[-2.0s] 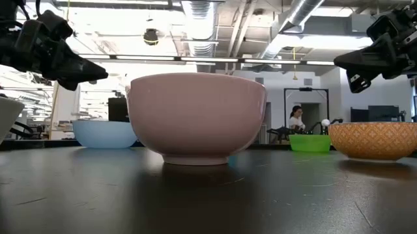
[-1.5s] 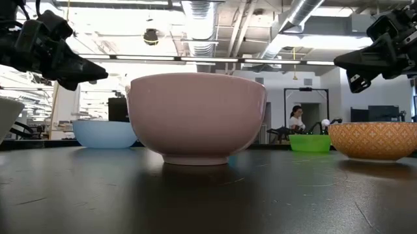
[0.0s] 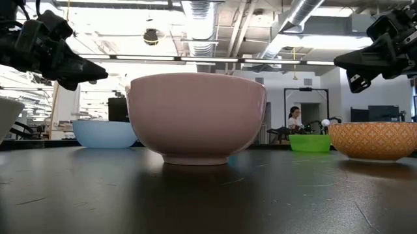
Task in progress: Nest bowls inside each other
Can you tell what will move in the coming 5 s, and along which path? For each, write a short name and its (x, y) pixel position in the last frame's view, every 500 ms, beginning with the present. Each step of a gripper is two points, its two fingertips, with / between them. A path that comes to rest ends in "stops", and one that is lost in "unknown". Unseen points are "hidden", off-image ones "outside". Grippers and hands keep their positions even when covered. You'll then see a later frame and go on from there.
peach plastic bowl: hidden hidden hidden hidden hidden hidden hidden (344, 23) (205, 34) (198, 78) (196, 103)
left gripper: (108, 75)/(106, 70) (110, 49)/(107, 42) (112, 33)/(109, 26) (115, 40)/(113, 33) (115, 49)/(112, 42) (114, 53)/(111, 46) (113, 57)/(110, 50) stops
right gripper: (334, 63)/(335, 59) (330, 54)/(332, 50) (318, 40)/(322, 33) (381, 36)/(391, 35) outside outside outside outside (255, 40)/(262, 43) (236, 77)/(242, 79) (225, 94)/(231, 96)

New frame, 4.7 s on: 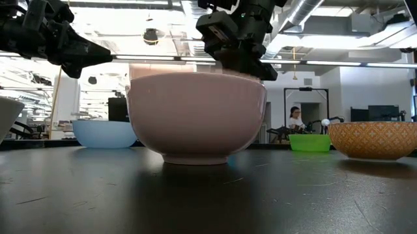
peach plastic bowl: (195, 96) (197, 107) (198, 107) (198, 107) (196, 103) stops
light blue bowl: (106, 134) (106, 134) (106, 134) (106, 134) (106, 134) (106, 134) (106, 134) (106, 134) (111, 119) (140, 45) (189, 25)
left gripper: (113, 58)/(110, 51) (113, 58)/(110, 51) (113, 58)/(110, 51) (113, 60)/(110, 52) (112, 63)/(110, 56) (114, 78)/(114, 73) (116, 103)/(119, 100) (112, 131)/(115, 127) (110, 121)/(112, 117) (129, 34)/(132, 28) (166, 11)/(169, 5)
right gripper: (228, 91)/(235, 94) (223, 96)/(229, 98) (228, 74)/(238, 77) (227, 68)/(233, 73) (223, 76)/(227, 77) (213, 70)/(218, 71) (205, 58)/(209, 60) (211, 50)/(215, 53) (218, 50)/(222, 53) (241, 48)/(244, 51) (278, 57)/(281, 60)

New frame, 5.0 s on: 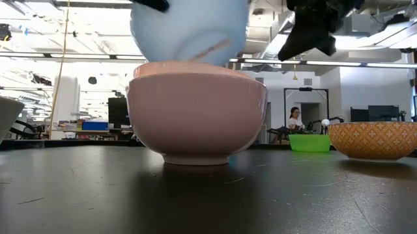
light blue bowl: (189, 25) (192, 47) (188, 55) (192, 60) (195, 67) (195, 67) (196, 67) (197, 83) (197, 83) (197, 83) (197, 87)
left gripper: (166, 11)/(169, 5) (160, 51)/(166, 44) (156, 59)/(162, 53) (153, 53)/(168, 45) (145, 42)/(159, 24) (134, 23)/(118, 14) (158, 10)/(159, 4) (151, 27)/(153, 19) (141, 19)/(142, 14) (149, 61)/(150, 57) (155, 61)/(156, 57)
right gripper: (278, 57)/(281, 60) (284, 62)/(288, 66) (283, 62)/(287, 66) (283, 62)/(287, 66) (282, 61)/(286, 65) (276, 58)/(279, 62) (260, 64)/(263, 68) (255, 64)/(259, 69) (236, 28)/(238, 34) (225, 45)/(228, 51) (236, 54)/(239, 59)

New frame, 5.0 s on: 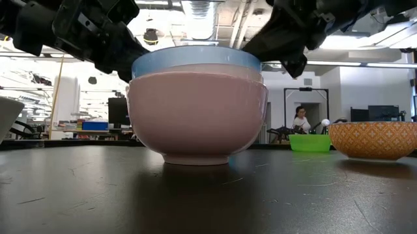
grey-beige bowl: (4, 121) (4, 121) (4, 121) (4, 121) (14, 104) (59, 20) (148, 14) (192, 34) (186, 49) (194, 74) (194, 74)
left gripper: (155, 61)/(156, 57) (151, 34)/(152, 29) (74, 52)/(68, 47) (24, 115)/(3, 109) (12, 120)/(5, 113) (37, 23)/(32, 19) (141, 16)/(138, 9) (192, 40)/(190, 33) (190, 57)/(188, 51) (192, 64)/(201, 62) (180, 54)/(192, 45)
right gripper: (236, 54)/(239, 59) (236, 42)/(239, 48) (236, 15)/(238, 22) (238, 19)/(241, 26) (239, 24)/(242, 30) (242, 28)/(245, 34) outside outside outside outside outside

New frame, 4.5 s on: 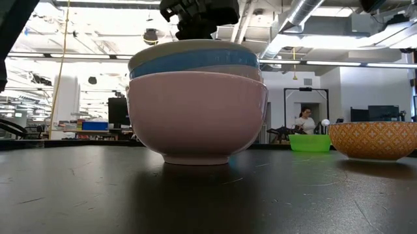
left gripper: (192, 64)/(201, 62) (180, 54)/(192, 45) (169, 44)/(182, 28) (160, 63)/(175, 51) (159, 65)/(171, 54) (158, 56)/(166, 46) (157, 29)/(159, 24) (162, 67)/(165, 62) (163, 80)/(166, 76) stops
right gripper: outside outside (238, 27)/(241, 33) (233, 47)/(236, 53) (236, 53)/(239, 59) (239, 52)/(242, 57) (242, 39)/(246, 44) (257, 68)/(260, 71) (265, 93)/(269, 96) (288, 107)/(293, 113) (299, 107)/(304, 111)

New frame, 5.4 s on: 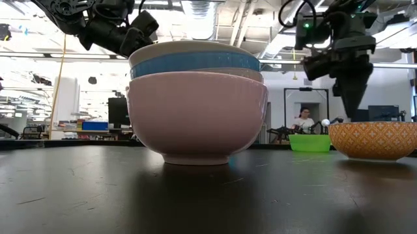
orange patterned bowl: (376, 141) (376, 141) (378, 141) (331, 114) (272, 80) (213, 46) hidden hidden hidden hidden hidden
left gripper: (164, 76)/(167, 72) (164, 76)/(167, 72) (164, 77)/(167, 73) (163, 78)/(167, 74) (163, 79)/(166, 75) (162, 80)/(165, 76) (159, 83)/(162, 79) (157, 86)/(160, 82) (156, 86)/(159, 83) stops
right gripper: (350, 118)/(352, 115) (358, 136)/(362, 133) (358, 144)/(361, 141) (317, 124)/(320, 123) (266, 97)/(269, 98) (215, 70)/(219, 73) (206, 74)/(209, 76) (208, 80)/(213, 81) (212, 78)/(220, 78) (222, 57)/(230, 57) (225, 110)/(231, 110)

